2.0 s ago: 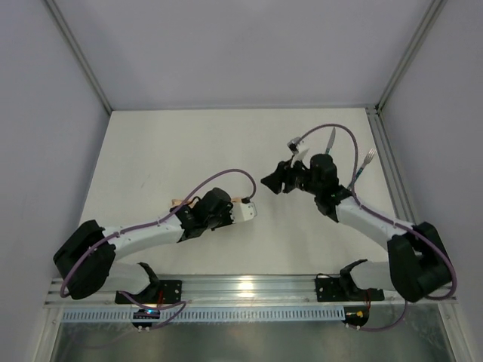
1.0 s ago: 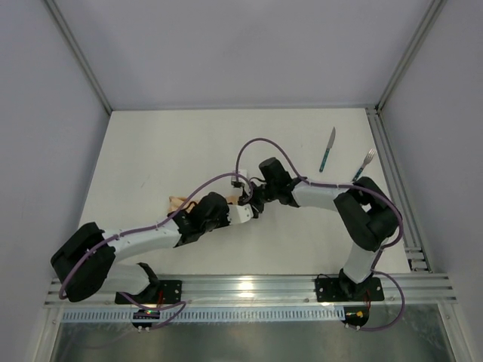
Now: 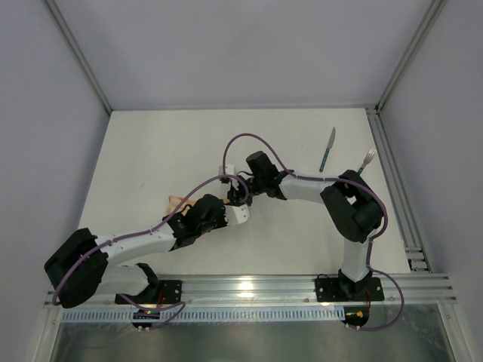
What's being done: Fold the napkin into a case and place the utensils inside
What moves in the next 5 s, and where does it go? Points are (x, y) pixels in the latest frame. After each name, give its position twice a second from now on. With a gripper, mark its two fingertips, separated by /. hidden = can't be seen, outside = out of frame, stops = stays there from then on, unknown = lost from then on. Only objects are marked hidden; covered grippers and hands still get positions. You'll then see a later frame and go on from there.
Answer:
robot's left gripper: (219, 210)/(219, 210) (218, 209)/(218, 209) (216, 207)/(216, 207) (215, 207)/(215, 207) (213, 206)/(213, 206) (211, 206)/(211, 206) (209, 206)/(210, 209) (212, 201)/(219, 217) stops
robot's right gripper: (227, 209)/(228, 199) (225, 213)/(226, 203) (223, 214)/(224, 202) (219, 215)/(221, 202) (215, 213)/(219, 201) (215, 207)/(216, 205) (217, 205)/(217, 204) (219, 203)/(219, 203) (217, 206)/(217, 206) (216, 207)/(219, 202) (213, 207)/(214, 205)

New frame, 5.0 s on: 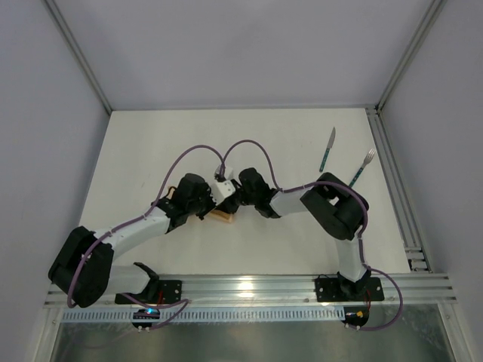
orange cloth napkin: (199, 204) (200, 205) (201, 207) (197, 210) (194, 211) stops
robot's left gripper: (212, 203)/(212, 203) (209, 205)/(213, 214) (192, 184)/(200, 193) (173, 198)/(182, 204) (171, 211)/(173, 212) (169, 176)/(184, 184) (175, 200)/(176, 201) (173, 214)/(173, 214) (171, 209)/(177, 215) (176, 195)/(177, 196) (174, 217)/(175, 218)
robot's right gripper: (213, 207)/(214, 205) (217, 203)/(218, 203) (220, 204)/(220, 204) (217, 211)/(217, 210) stops

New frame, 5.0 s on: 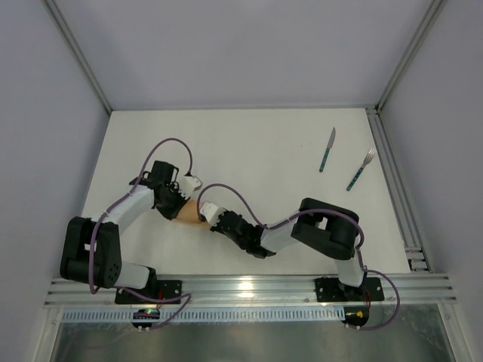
orange cloth napkin: (195, 215) (197, 216) (200, 216) (202, 217) (202, 218) (202, 218) (203, 217) (203, 217) stops
robot's left gripper: (175, 215)/(176, 216) (174, 217)/(175, 218) (174, 215)/(175, 216) (174, 215)/(175, 216) (174, 215)/(175, 216) (174, 215)/(175, 215) (174, 215)/(175, 215) (175, 215)/(175, 216) (177, 215)/(178, 215) (188, 198)/(192, 203) (209, 223)/(212, 226)
robot's right gripper: (220, 213)/(220, 212) (218, 218)/(218, 218) (220, 223)/(222, 215) (223, 233)/(224, 221) (220, 240)/(220, 227) (217, 231)/(217, 219) (219, 233)/(218, 222) (221, 217)/(221, 217) stops

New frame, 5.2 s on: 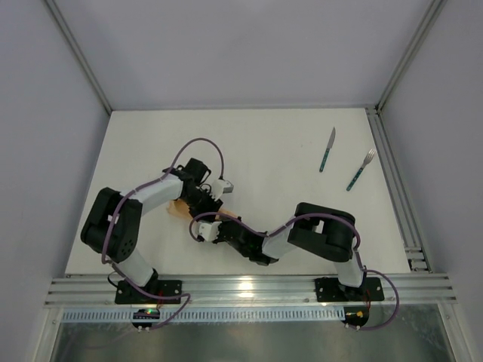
robot's left gripper: (210, 225)/(212, 228) (209, 226)/(211, 228) (209, 226)/(211, 228) (209, 226)/(211, 228) (209, 226)/(211, 229) (215, 217)/(218, 221) (212, 221)/(215, 225) (220, 221)/(222, 226) (221, 229)/(222, 232) (216, 235)/(216, 240) (193, 194)/(200, 204)
robot's right gripper: (221, 215)/(221, 215) (220, 222)/(222, 212) (222, 229)/(224, 217) (224, 215)/(224, 214) (223, 221)/(223, 221) (225, 223)/(225, 223) (226, 225)/(226, 225) (231, 221)/(231, 221) stops

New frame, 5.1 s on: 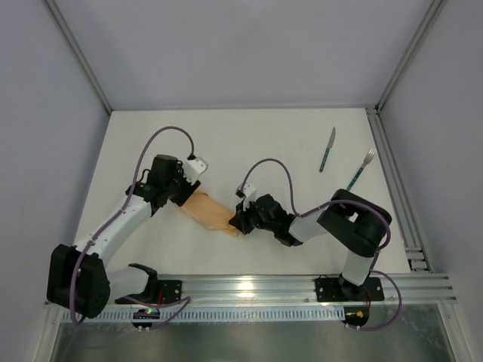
robot's left gripper: (181, 187)/(189, 195) (176, 186)/(183, 192) (184, 192)/(185, 193) (180, 206)/(180, 206) (176, 207)/(176, 207) (175, 207)/(175, 207) (175, 206)/(175, 206) (175, 206)/(175, 206) (175, 208)/(175, 208) (174, 213)/(174, 213) (174, 213)/(174, 213)
robot's right gripper: (230, 221)/(230, 221) (229, 220)/(229, 220) (229, 220)/(229, 220) (228, 220)/(228, 220) (216, 193)/(222, 186) (221, 176)/(228, 170) (240, 140)/(257, 133) (218, 195)/(230, 189) (201, 206)/(210, 203) (187, 204)/(196, 202) (186, 208)/(191, 207)

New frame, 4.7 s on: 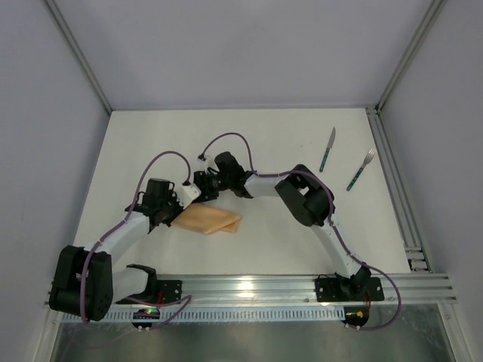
orange cloth napkin: (207, 219) (206, 222) (207, 224) (224, 219) (254, 208) (279, 199) (274, 200) (253, 209) (239, 217) stops
robot's left gripper: (174, 213)/(174, 213) (174, 213)/(174, 213) (174, 213)/(174, 214) (171, 193)/(176, 197) (160, 202)/(165, 206) (158, 202)/(163, 206) (158, 202)/(163, 206) (157, 202)/(162, 206) (156, 202)/(161, 206) (153, 199)/(159, 204) (169, 185)/(175, 189)
robot's right gripper: (186, 206)/(194, 204) (186, 209)/(190, 208) (188, 212)/(189, 212) (207, 208)/(207, 208) (240, 192)/(240, 192) (276, 178)/(276, 178) (292, 169)/(292, 169) (242, 196)/(242, 196) (223, 208)/(227, 201) (212, 223)/(223, 207) (239, 232)/(239, 231)

